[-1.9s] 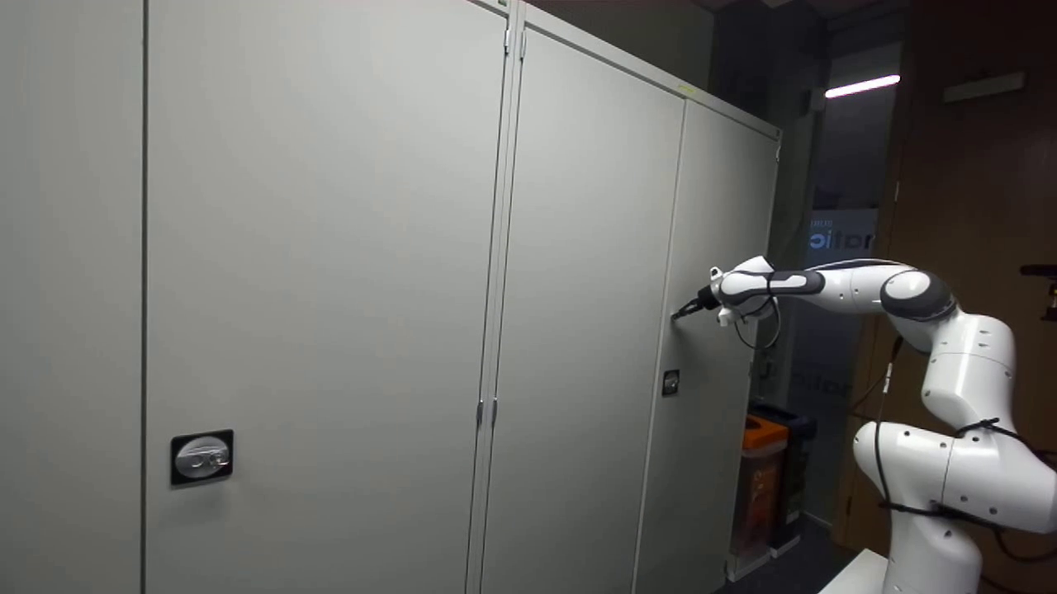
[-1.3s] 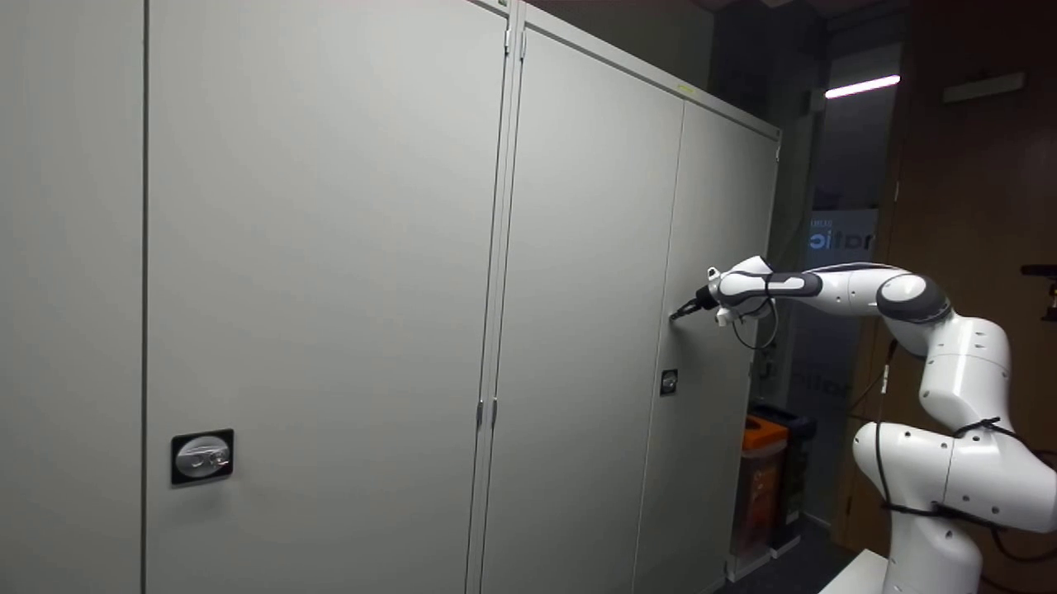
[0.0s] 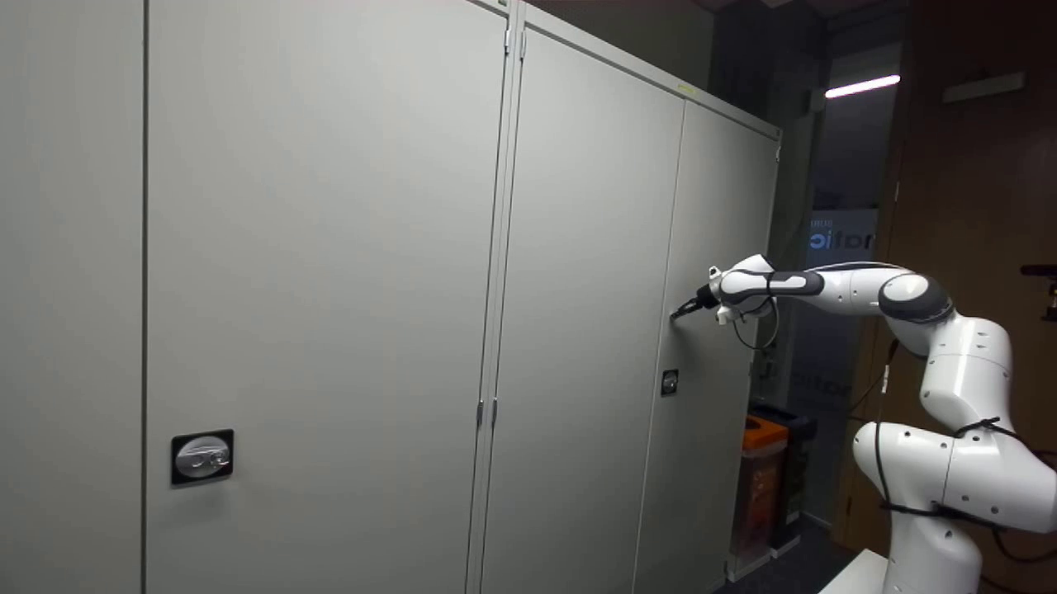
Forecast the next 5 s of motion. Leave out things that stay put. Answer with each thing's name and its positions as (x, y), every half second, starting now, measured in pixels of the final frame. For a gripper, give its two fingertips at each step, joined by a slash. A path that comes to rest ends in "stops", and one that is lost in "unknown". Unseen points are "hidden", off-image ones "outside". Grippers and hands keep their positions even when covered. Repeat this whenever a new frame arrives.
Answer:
gripper: (671, 317)/(671, 317) (671, 317)/(671, 317) (671, 317)/(671, 317) (674, 319)/(670, 320) (685, 325)/(676, 329) (700, 337)/(689, 340) (718, 353)/(706, 352) (724, 363)/(710, 354) (717, 366)/(706, 351) (708, 368)/(701, 350) (705, 368)/(701, 349)

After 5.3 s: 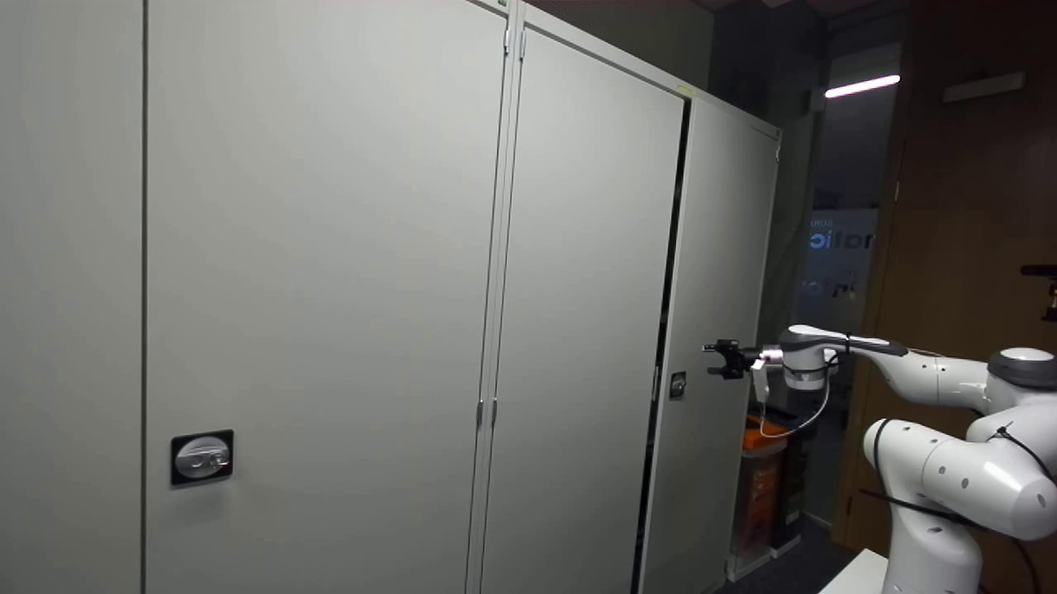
gripper: (706, 370)/(701, 350) (706, 370)/(701, 350) (706, 370)/(701, 350) (706, 370)/(701, 350) (706, 371)/(701, 352) (707, 378)/(701, 358) (703, 380)/(697, 358) (707, 381)/(704, 357) (703, 386)/(702, 361) (694, 393)/(692, 367) (691, 401)/(688, 376)

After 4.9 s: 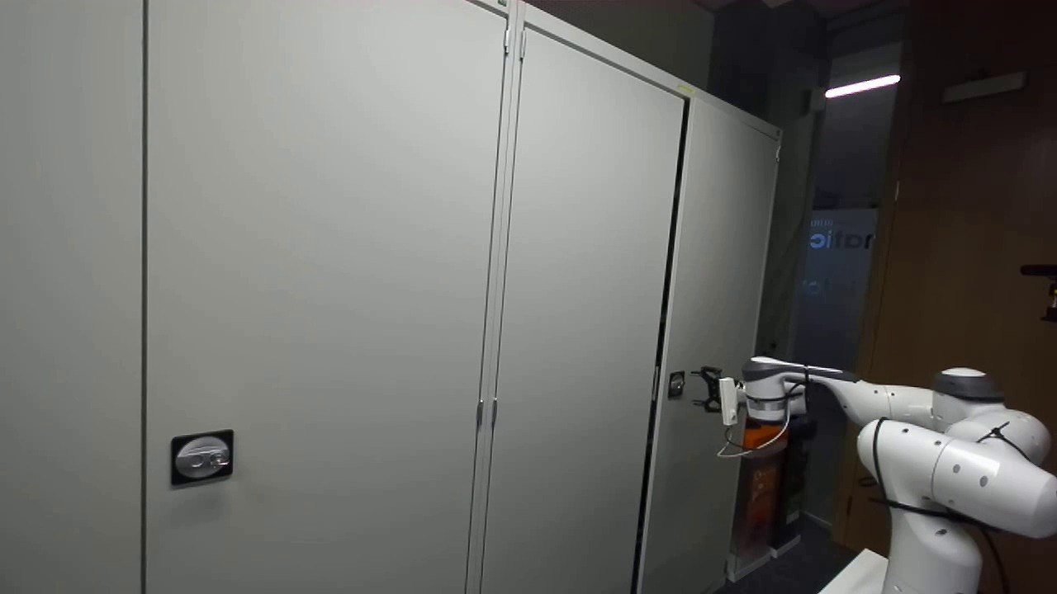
gripper: (691, 400)/(689, 375) (690, 397)/(688, 372) (687, 395)/(687, 370) (682, 400)/(682, 375) (686, 397)/(686, 372) (684, 402)/(683, 378) (681, 402)/(679, 379) (678, 400)/(676, 378) (672, 394)/(670, 379) stops

